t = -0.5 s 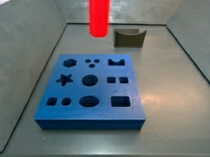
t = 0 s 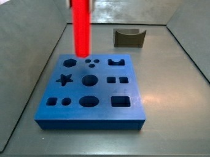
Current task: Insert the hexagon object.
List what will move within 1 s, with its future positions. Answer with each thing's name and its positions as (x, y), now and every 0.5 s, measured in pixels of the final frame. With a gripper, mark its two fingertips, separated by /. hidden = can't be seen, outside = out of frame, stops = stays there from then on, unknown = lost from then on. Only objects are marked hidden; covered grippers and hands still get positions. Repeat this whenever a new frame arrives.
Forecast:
red hexagonal peg: (81, 26) (65, 35) (66, 40)
robot gripper: (69, 8)/(91, 12) (53, 22)/(70, 26) (55, 28)/(72, 33)

